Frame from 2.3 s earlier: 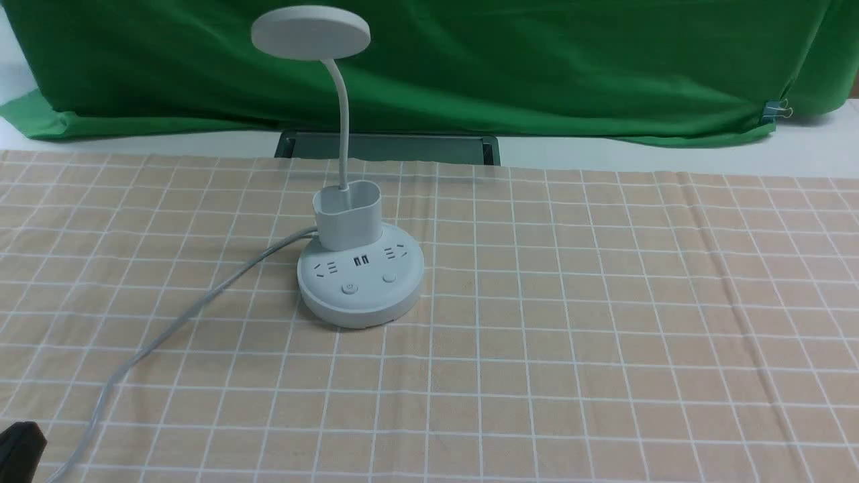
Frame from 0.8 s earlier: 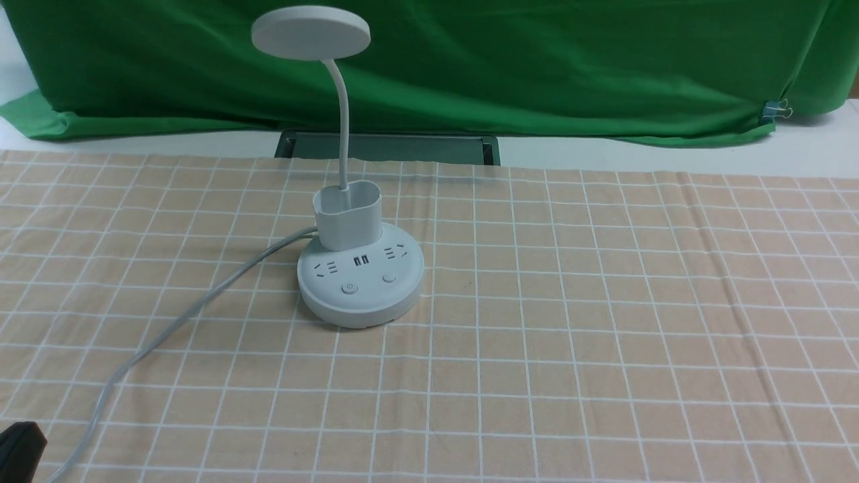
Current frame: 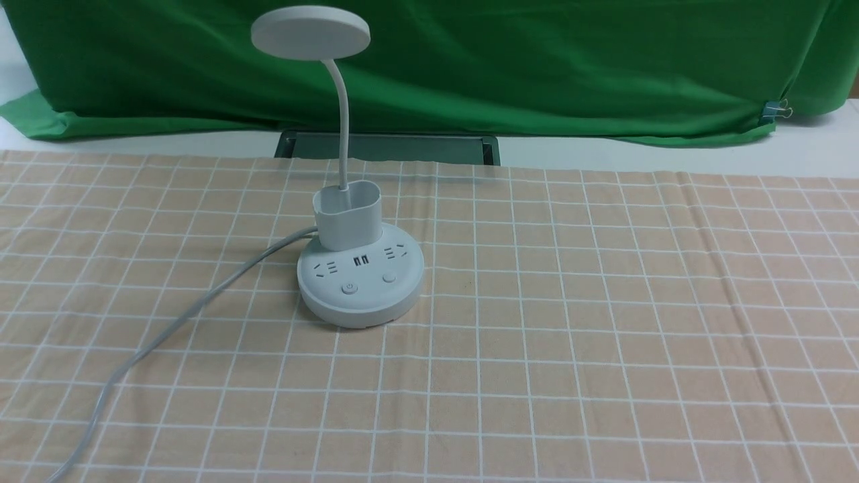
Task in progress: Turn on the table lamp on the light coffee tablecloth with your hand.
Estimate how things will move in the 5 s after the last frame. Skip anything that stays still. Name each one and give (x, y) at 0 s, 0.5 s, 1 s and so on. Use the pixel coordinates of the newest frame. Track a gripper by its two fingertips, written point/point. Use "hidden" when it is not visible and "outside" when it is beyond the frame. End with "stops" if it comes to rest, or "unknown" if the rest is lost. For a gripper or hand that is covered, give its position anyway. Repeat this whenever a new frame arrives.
robot's left gripper: outside outside (59, 321)/(60, 321) (358, 369)/(358, 369) (418, 268)/(418, 268) (417, 267)/(417, 267) (413, 283)/(414, 283) (417, 287)/(417, 287) (413, 268)/(414, 268) (416, 276)/(416, 276) (415, 283)/(416, 283)

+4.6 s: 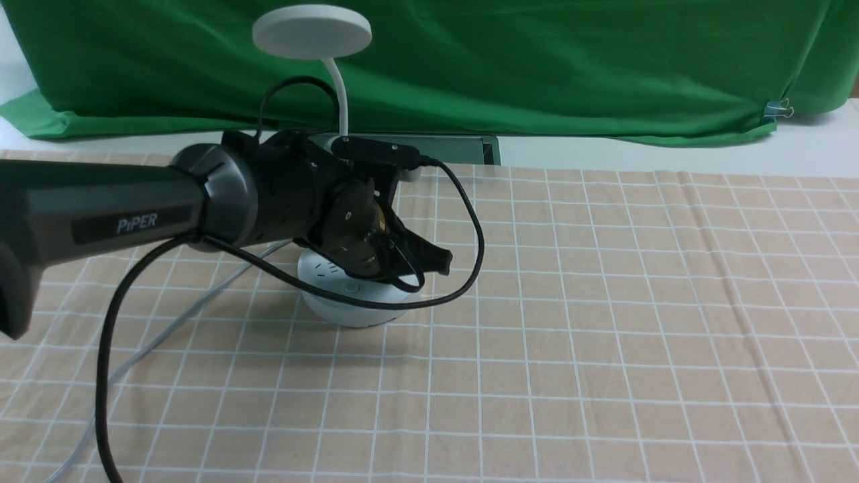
robot's left gripper: (415, 277)/(416, 277) (413, 280)/(414, 280) (425, 363)/(425, 363) (326, 276)/(327, 276) (240, 248)/(241, 248) (170, 372)/(171, 373) (1, 384)/(2, 384) (37, 432)/(38, 432) stops

